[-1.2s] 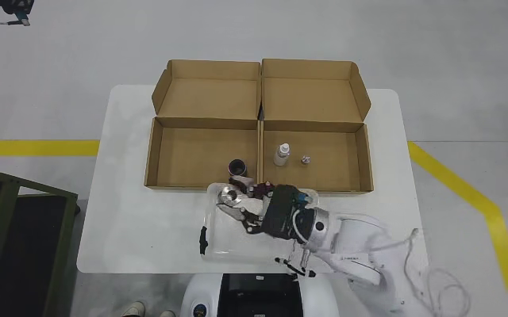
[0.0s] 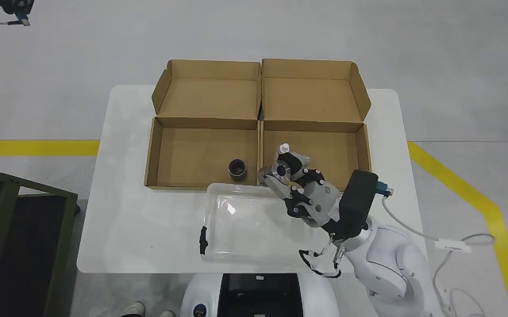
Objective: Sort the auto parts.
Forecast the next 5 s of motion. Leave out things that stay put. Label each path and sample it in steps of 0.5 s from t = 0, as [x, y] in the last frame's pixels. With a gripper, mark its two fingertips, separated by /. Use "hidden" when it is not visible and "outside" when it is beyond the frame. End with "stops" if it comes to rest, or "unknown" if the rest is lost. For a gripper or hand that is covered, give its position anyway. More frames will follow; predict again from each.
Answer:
silver cylindrical metal part: [280, 171] [272, 161] [245, 156] [219, 156] hidden hidden hidden hidden hidden [206, 166] [206, 166]
robot's right gripper: [267, 175]/[278, 158] [261, 167]/[273, 153] [232, 158]/[244, 146] [207, 157]/[217, 145] [195, 164]/[203, 152] [193, 169]/[201, 157] [194, 168]/[203, 155] [169, 172]/[197, 129] [181, 149]/[224, 104] [264, 144]/[317, 113] [324, 158]/[385, 139]

